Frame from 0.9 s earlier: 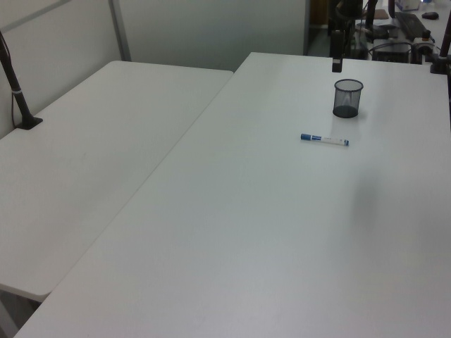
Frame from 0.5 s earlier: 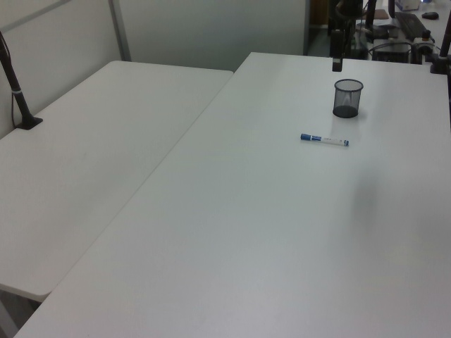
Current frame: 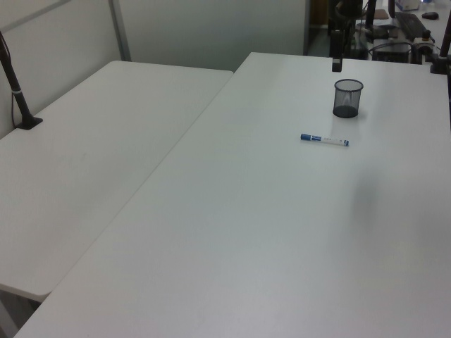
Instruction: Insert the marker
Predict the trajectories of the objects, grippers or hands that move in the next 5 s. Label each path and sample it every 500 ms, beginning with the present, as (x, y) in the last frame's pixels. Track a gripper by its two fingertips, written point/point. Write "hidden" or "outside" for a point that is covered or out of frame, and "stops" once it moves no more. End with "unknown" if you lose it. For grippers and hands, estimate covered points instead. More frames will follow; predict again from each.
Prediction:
blue and white marker: (324, 140) (324, 140) (324, 140) (324, 140) (323, 137) (316, 124) (318, 85) (328, 73) (336, 75) (343, 87) (345, 92)
gripper: (345, 56)/(337, 71) (327, 60)/(315, 73) (317, 93)/(306, 107) (315, 121)/(307, 133) (311, 136)/(308, 142) (306, 129)/(304, 132) (303, 78)/(301, 80) (316, 58)/(313, 60) (326, 63)/(323, 65) (335, 60)/(326, 68) (316, 68)/(306, 82)

